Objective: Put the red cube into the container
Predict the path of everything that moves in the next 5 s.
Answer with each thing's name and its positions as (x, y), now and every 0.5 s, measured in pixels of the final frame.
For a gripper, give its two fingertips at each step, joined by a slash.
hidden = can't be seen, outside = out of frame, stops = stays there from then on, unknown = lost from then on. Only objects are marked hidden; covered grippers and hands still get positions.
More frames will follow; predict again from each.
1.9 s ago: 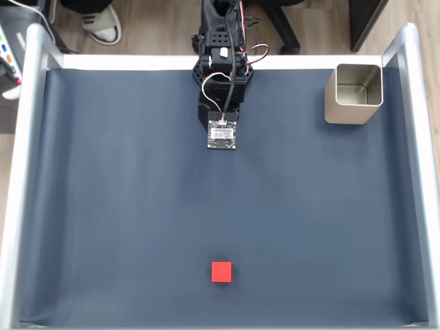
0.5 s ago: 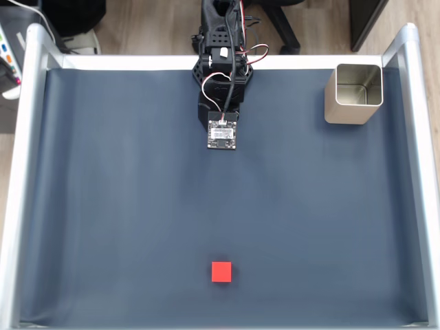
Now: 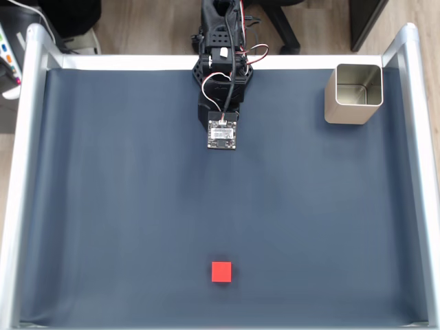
gripper: (215, 138)/(215, 138) (216, 138)/(216, 138) (217, 143)/(217, 143) (217, 171)/(217, 171) (220, 191)/(220, 191) (208, 227)/(220, 227) (196, 249)/(229, 249) (206, 269)/(241, 268) (208, 270)/(243, 270) (208, 274)/(243, 274) (209, 275)/(222, 275)

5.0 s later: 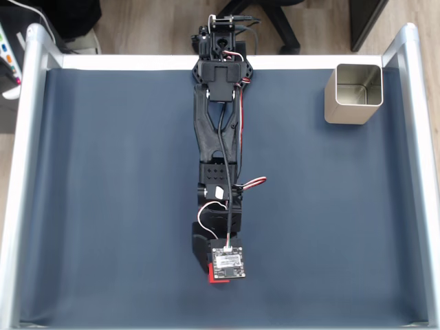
red cube: (219, 272) (224, 266) (270, 216) (311, 155) (352, 95) (361, 79) (367, 81) (368, 83) (368, 84) (349, 91) (342, 93)
gripper: (209, 275)/(222, 275) (216, 270)/(229, 270) (260, 226)/(273, 223) (322, 156)/(333, 147) (345, 105)/(351, 93) (355, 85)/(359, 73) (361, 90)/(365, 79) (364, 91)/(368, 79) (363, 94)/(368, 80) stops

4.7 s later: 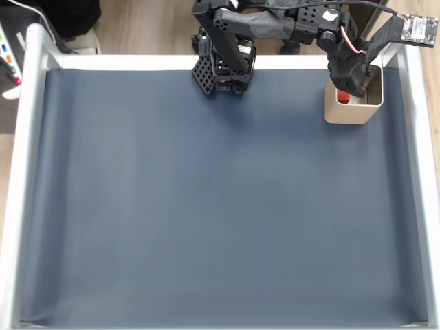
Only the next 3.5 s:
gripper: (364, 94)/(370, 77) (366, 94)/(366, 93) (351, 137)/(351, 137) (258, 187)/(258, 187) (214, 179)/(214, 179) (214, 166)/(214, 166) (217, 143)/(217, 143) (219, 138)/(219, 138)

